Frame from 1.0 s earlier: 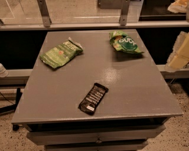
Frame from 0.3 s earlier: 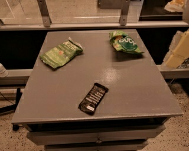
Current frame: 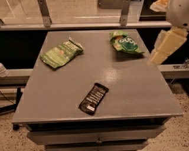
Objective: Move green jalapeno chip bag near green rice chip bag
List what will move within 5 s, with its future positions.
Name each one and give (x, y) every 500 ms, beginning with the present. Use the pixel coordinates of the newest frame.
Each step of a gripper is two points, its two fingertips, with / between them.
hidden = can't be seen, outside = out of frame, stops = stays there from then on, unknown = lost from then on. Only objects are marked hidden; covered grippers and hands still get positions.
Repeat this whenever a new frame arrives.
light green Kettle jalapeno chip bag: (61, 54) (61, 54) (61, 54) (61, 54) (61, 54) (61, 54) (61, 54) (61, 55) (61, 56) (79, 46) (105, 36)
robot gripper with yellow fingers: (151, 64)/(151, 7) (126, 61)/(128, 12) (106, 60)/(108, 17) (90, 60)/(93, 23) (79, 62)/(82, 29) (75, 63)/(78, 34) (71, 62)/(75, 39) (72, 56)/(74, 44) (72, 51)/(73, 48) (90, 38)/(90, 34) (116, 25)/(116, 22)

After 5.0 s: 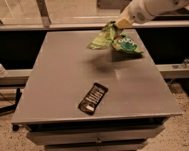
light green Kettle jalapeno chip bag: (105, 36) (124, 44) (143, 51) (153, 57) (144, 57) (137, 57) (133, 56) (129, 57) (128, 59) stops
green Dang rice chip bag: (125, 43) (125, 43) (125, 43) (124, 43) (124, 42) (123, 42) (120, 40) (118, 39) stops
robot gripper with yellow fingers: (116, 25)/(116, 22) (136, 33)/(136, 30) (155, 40)/(156, 37) (165, 46)/(166, 43) (156, 48)/(156, 44) (148, 49)/(149, 46) (144, 49)/(145, 46) (141, 51)/(144, 46) (139, 56)/(147, 45) (142, 61)/(157, 35) (154, 59)/(167, 27)

